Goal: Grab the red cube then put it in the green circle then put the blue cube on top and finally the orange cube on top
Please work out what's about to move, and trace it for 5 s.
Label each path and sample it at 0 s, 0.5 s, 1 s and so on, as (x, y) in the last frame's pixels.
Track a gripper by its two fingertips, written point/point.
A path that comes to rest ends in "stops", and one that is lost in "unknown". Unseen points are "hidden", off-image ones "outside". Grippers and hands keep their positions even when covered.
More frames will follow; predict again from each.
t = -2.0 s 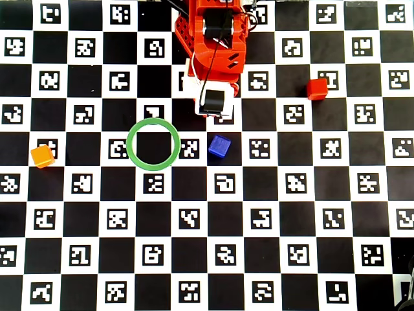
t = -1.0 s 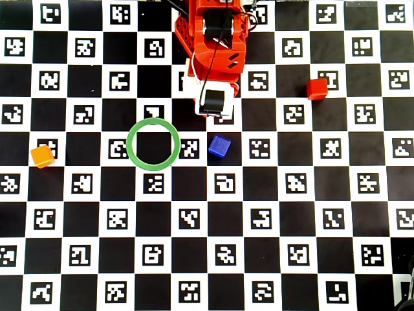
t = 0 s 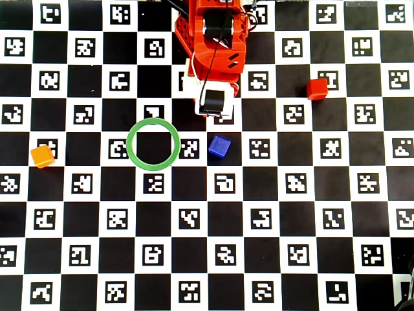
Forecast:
red robot gripper: (208, 115)/(213, 116) (208, 115)/(213, 116) (208, 116)/(213, 117) (208, 117)/(213, 118) (208, 119)/(213, 119) (242, 104)/(254, 104) (275, 89)/(295, 88) (309, 74)/(336, 73) (307, 80)/(335, 79) (304, 86)/(333, 86) (309, 90)/(336, 90)

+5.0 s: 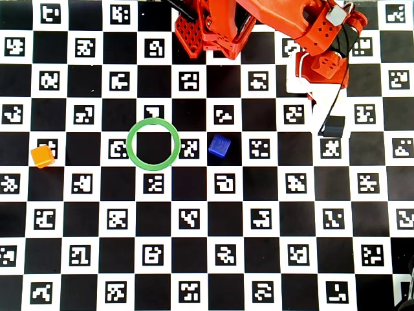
red robot gripper: (309, 90)/(336, 90) (308, 91)/(334, 91) (308, 91)/(328, 92) (307, 92)/(325, 94) (302, 92)/(320, 96) (286, 96)/(304, 103) (259, 106)/(272, 120) (210, 123)/(217, 142) (177, 128)/(178, 148) (162, 131)/(162, 151) (154, 133)/(153, 152)

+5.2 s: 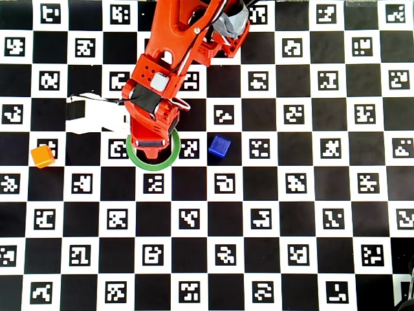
red robot gripper: (152, 133)/(151, 153) (153, 133)/(152, 153) (153, 133)/(153, 153) (153, 133)/(153, 160) (152, 131)/(151, 164) (152, 127)/(149, 164) (163, 123)/(156, 162) (185, 121)/(175, 160) (206, 123)/(193, 161) (224, 129)/(213, 164) (225, 136)/(213, 170)

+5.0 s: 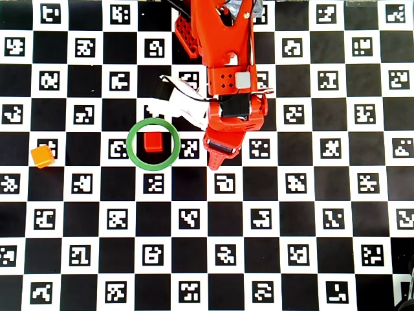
red robot gripper: (225, 136)/(213, 170) (224, 137)/(215, 167) (223, 138)/(215, 162) (222, 138)/(214, 158) (218, 137)/(211, 156) (200, 133)/(195, 153) (176, 129)/(174, 149) (158, 130)/(157, 150) (152, 130)/(153, 150) (153, 130)/(153, 153) (153, 130)/(153, 156)

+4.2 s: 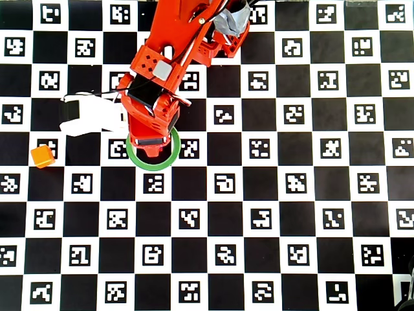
red robot gripper: (153, 130)/(153, 150) (153, 130)/(153, 154) (153, 130)/(153, 158) (153, 130)/(153, 161) (153, 126)/(157, 165) (153, 119)/(155, 161) (123, 113)/(121, 159) (83, 120)/(84, 164) (51, 133)/(56, 173) (43, 142)/(54, 179) (39, 145)/(48, 182)

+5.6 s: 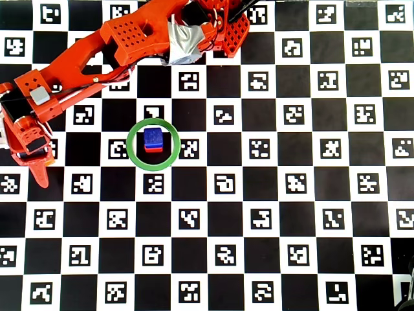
orange cube: (42, 156) (42, 156) (42, 156) (43, 155) (49, 150) (49, 144) (56, 137) (80, 130) (113, 125) (147, 126) (160, 131)
red robot gripper: (38, 147)/(45, 187) (39, 148)/(46, 191) (39, 148)/(42, 174) (39, 146)/(43, 168) (46, 141)/(48, 163) (45, 135)/(47, 156) (52, 128)/(53, 149) (77, 121)/(77, 143) (110, 116)/(109, 138) (144, 117)/(142, 139) (158, 122)/(156, 144)

